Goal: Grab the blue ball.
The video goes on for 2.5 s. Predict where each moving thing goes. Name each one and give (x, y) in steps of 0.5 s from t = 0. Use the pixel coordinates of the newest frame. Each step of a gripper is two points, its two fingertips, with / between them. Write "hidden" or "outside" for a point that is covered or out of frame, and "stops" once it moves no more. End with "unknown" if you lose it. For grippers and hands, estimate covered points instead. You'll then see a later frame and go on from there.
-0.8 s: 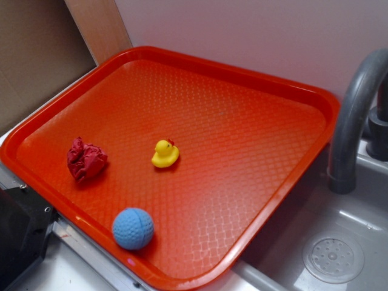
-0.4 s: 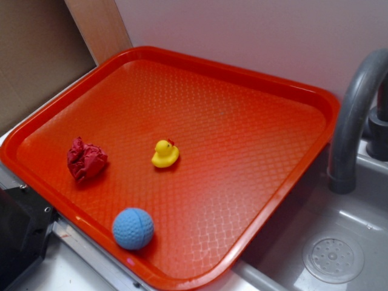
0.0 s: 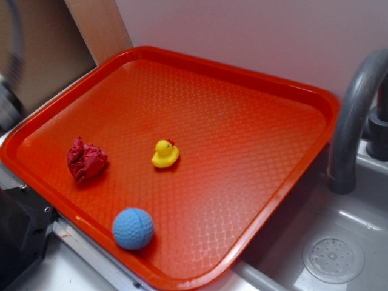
blue ball: (133, 229) (133, 229) (130, 221) (122, 201) (115, 182) (109, 167)
black robot gripper: outside outside (96, 215)/(56, 195) (110, 204)/(69, 183) (123, 194)/(81, 171) (133, 185)/(91, 161)

